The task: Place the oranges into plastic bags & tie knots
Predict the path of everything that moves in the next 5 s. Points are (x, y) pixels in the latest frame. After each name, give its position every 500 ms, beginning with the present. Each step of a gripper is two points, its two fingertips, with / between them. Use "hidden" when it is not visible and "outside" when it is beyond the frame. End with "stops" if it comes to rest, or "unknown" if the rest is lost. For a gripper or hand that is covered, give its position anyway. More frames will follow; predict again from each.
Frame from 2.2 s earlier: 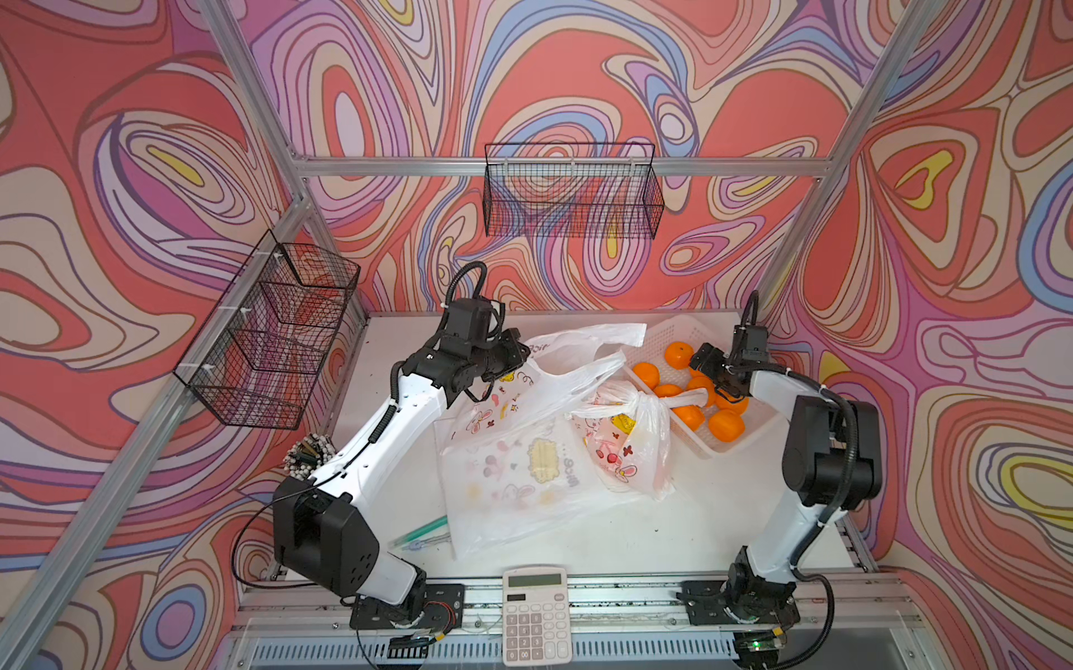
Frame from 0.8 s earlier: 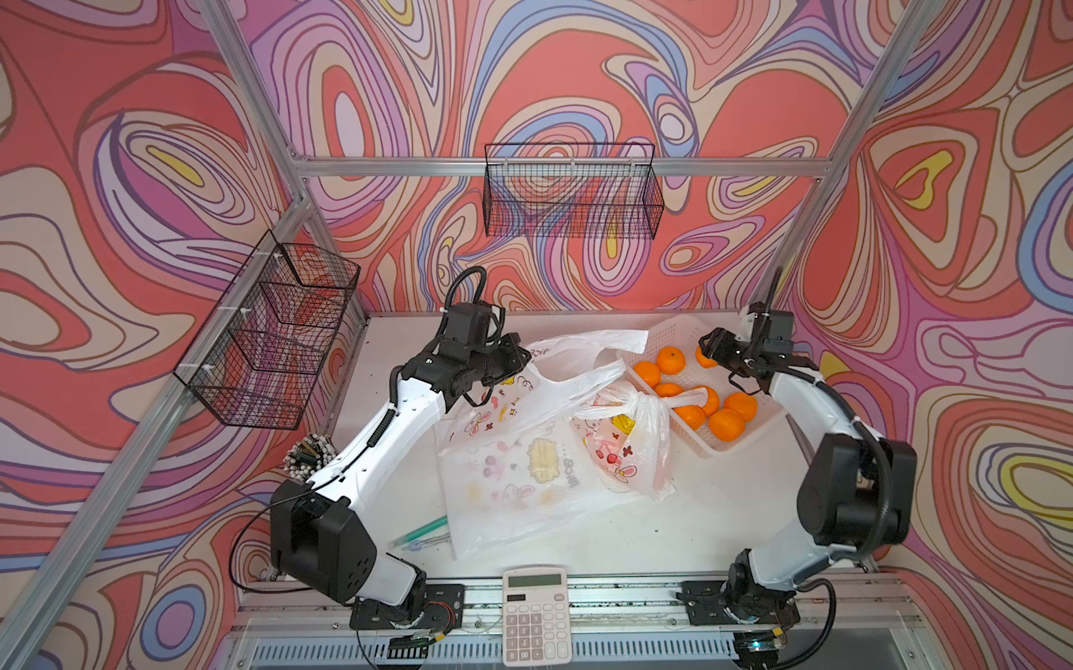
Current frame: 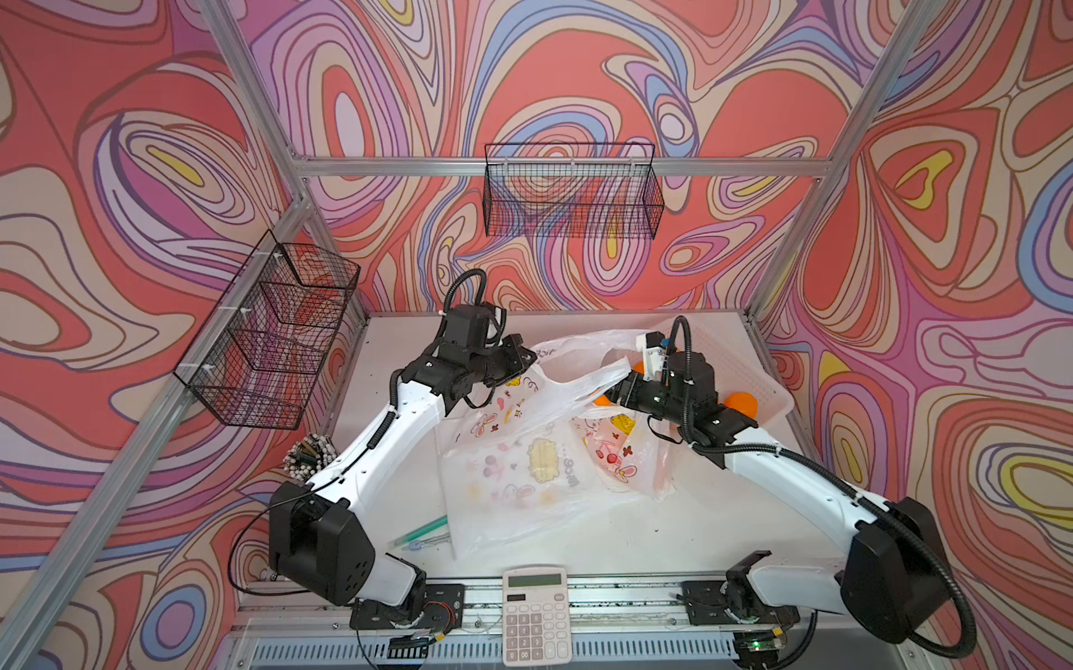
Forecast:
orange: hidden (671, 360) (671, 360) (671, 360) (671, 360) (673, 359) (676, 357) (679, 358) (658, 372) (630, 390) (587, 387)
robot's right gripper: (593, 375)/(609, 381) (560, 370)/(583, 376) (599, 384)/(628, 391) (666, 361)/(703, 372) (668, 358)/(701, 368) (654, 359)/(685, 367) (670, 362)/(703, 368) (667, 356)/(695, 362) (680, 345)/(703, 350) (635, 395)/(655, 399) (575, 392)/(593, 393)

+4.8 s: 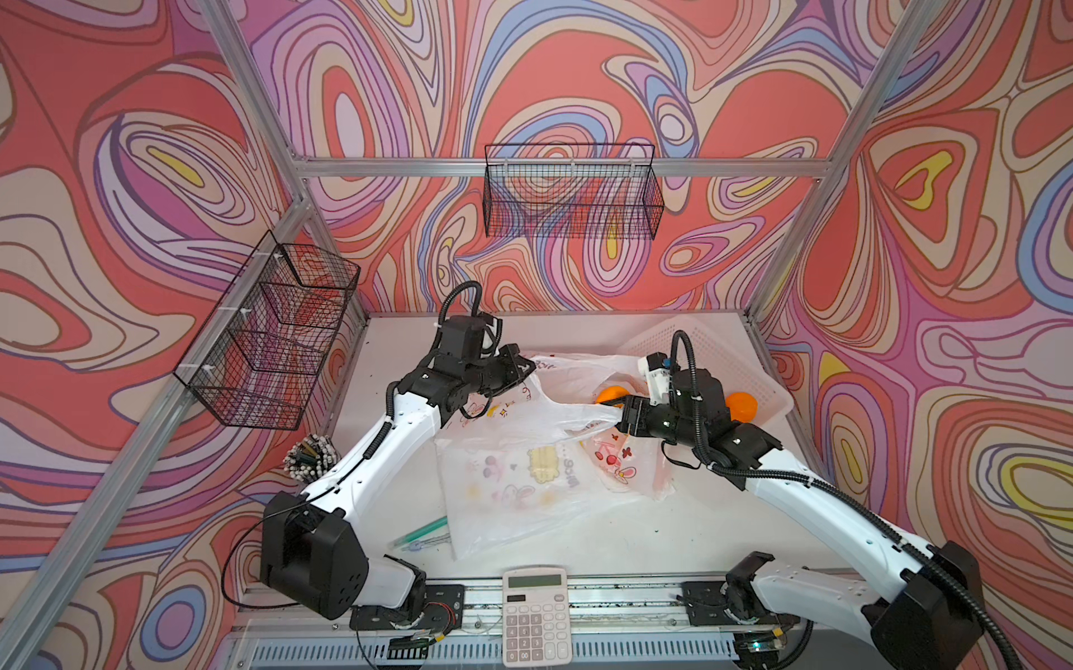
orange: (614, 400) (570, 379) hidden hidden hidden hidden hidden hidden hidden hidden hidden
robot's right gripper: (601, 405)/(619, 407) (548, 378)/(570, 379) (556, 378)/(581, 379) (572, 352)/(595, 351) (688, 341)/(723, 350) (696, 394)/(730, 402) (712, 391)/(745, 400) (715, 409)/(748, 417) (700, 400)/(735, 403) (691, 394)/(718, 396) (702, 373)/(722, 377)

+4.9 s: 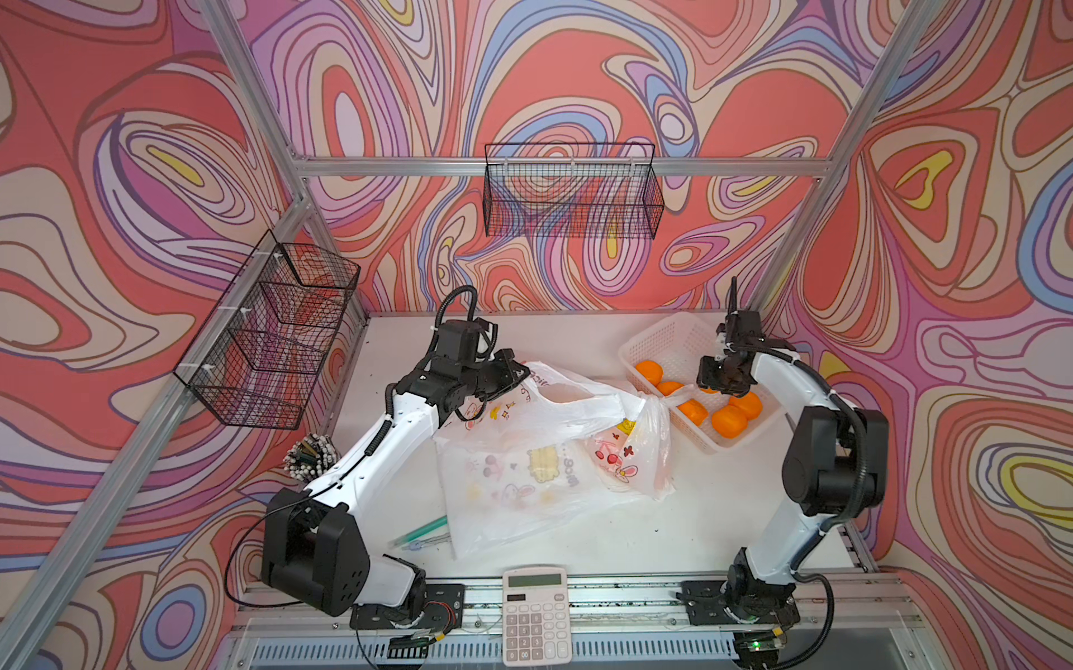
orange: (709, 384) (634, 357) (550, 392) hidden hidden hidden hidden hidden hidden hidden hidden
robot's right gripper: (699, 381)/(719, 384) (623, 364)/(639, 363) (538, 401)/(553, 397) (529, 393)/(554, 388) (547, 367)/(574, 360) (673, 354)/(711, 360) (722, 390)/(762, 401) (721, 397)/(757, 407) (722, 391)/(748, 399) (711, 378)/(736, 385) (717, 390)/(752, 399)

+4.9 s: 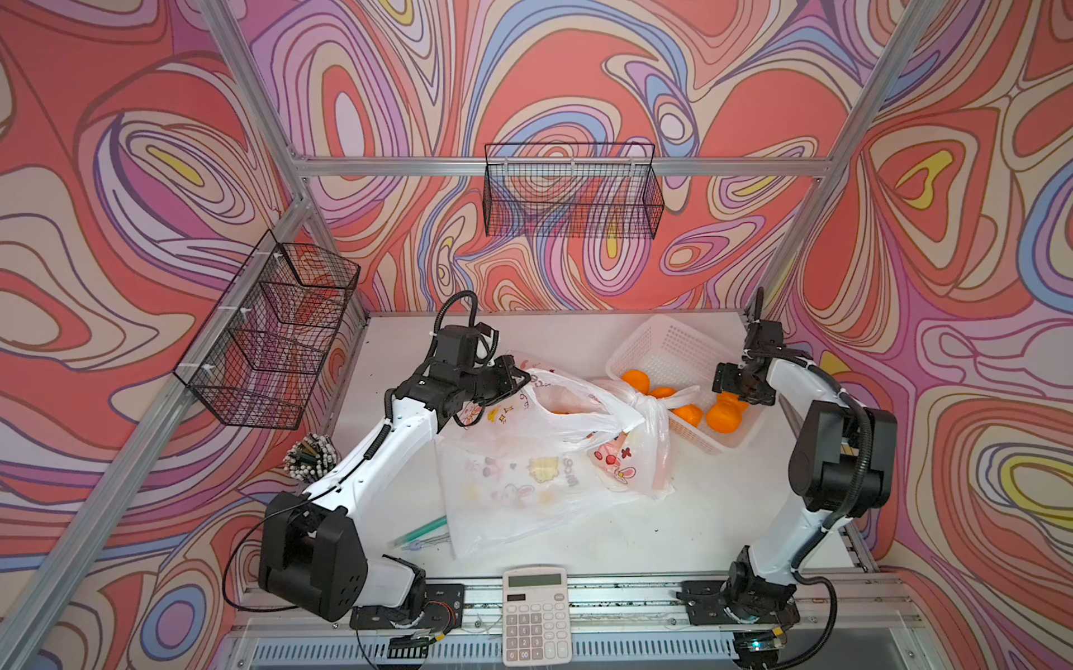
orange: (731, 400) (732, 399) (696, 398) (634, 396) (567, 402) hidden (557, 419) (557, 419) (557, 419) hidden hidden
robot's left gripper: (529, 378)/(529, 378) (529, 378)/(529, 378) (528, 378)/(528, 378) (530, 379)/(530, 379) (530, 380)/(531, 380) (529, 378)/(529, 378) (527, 378)/(527, 378) (530, 387)/(530, 387) (532, 385)/(532, 385) (524, 379)/(534, 378) (558, 413)/(577, 441)
robot's right gripper: (718, 387)/(752, 396) (719, 391)/(750, 398) (722, 394)/(741, 398) (702, 352)/(719, 356) (555, 402)/(569, 398) (519, 400)/(542, 394) (527, 385)/(554, 376) (573, 368)/(608, 361) (620, 408)/(646, 416) (621, 403)/(621, 403) (639, 381)/(639, 381)

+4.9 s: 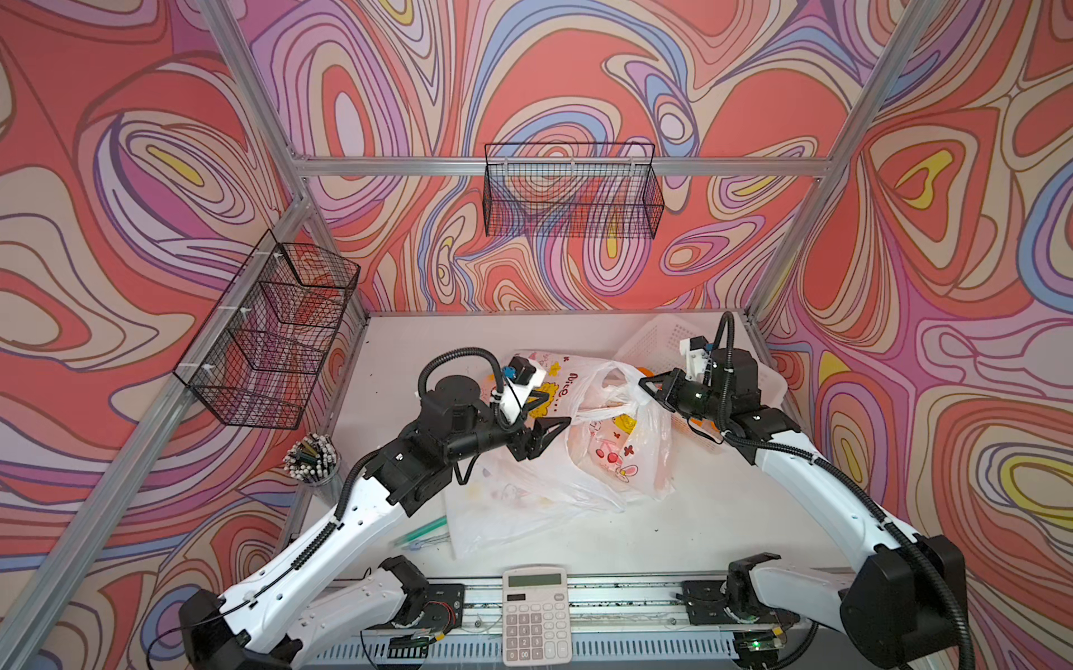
white printed plastic bag: (545, 412) (539, 413) (534, 413) (528, 414) (539, 408) (543, 392) (532, 400) (524, 411) (520, 412) (517, 412) (528, 422)
robot's left gripper: (549, 398)/(569, 420) (565, 458)/(576, 495) (586, 485)/(583, 524) (600, 483)/(598, 504) (576, 437)/(576, 437) (497, 326)/(497, 326) (491, 337)/(491, 337) (467, 350)/(467, 350) (460, 347)/(460, 347) (464, 346)/(464, 346) (484, 354)/(484, 354)
robot's right gripper: (640, 382)/(640, 382) (638, 379)/(638, 379) (636, 382)/(636, 382) (636, 384)/(636, 384) (634, 379)/(634, 379) (639, 301)/(639, 301) (634, 316)/(634, 316) (643, 308)/(656, 300) (606, 390)/(619, 353) (561, 374)/(567, 334) (560, 353)/(560, 353)

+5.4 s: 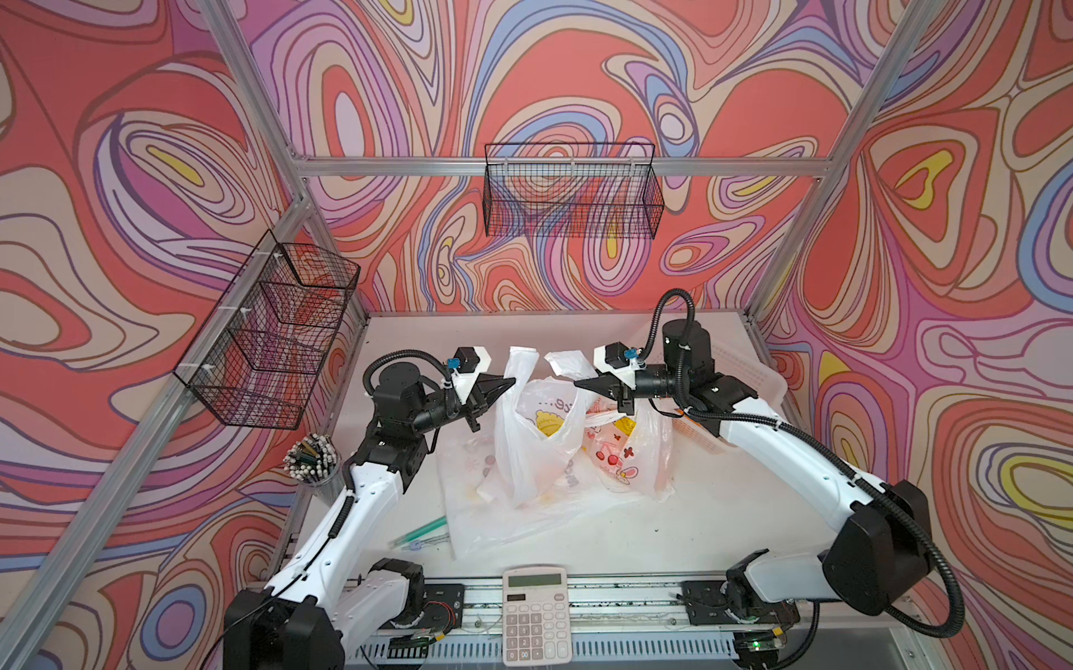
robot's left gripper: (515, 381)/(515, 381) (535, 396)/(536, 397) (536, 396)/(541, 413) (539, 398)/(544, 427) (544, 403)/(549, 429) (544, 412)/(544, 412) (543, 409)/(543, 409) stops
robot's right gripper: (574, 384)/(574, 384) (565, 413)/(565, 413) (563, 415)/(563, 415) (563, 418)/(563, 418) (566, 421)/(566, 421) (569, 421)/(570, 407) (567, 389)/(568, 350) (563, 384)/(563, 384) (579, 413)/(578, 405) (567, 357)/(572, 327) (556, 426)/(554, 390)

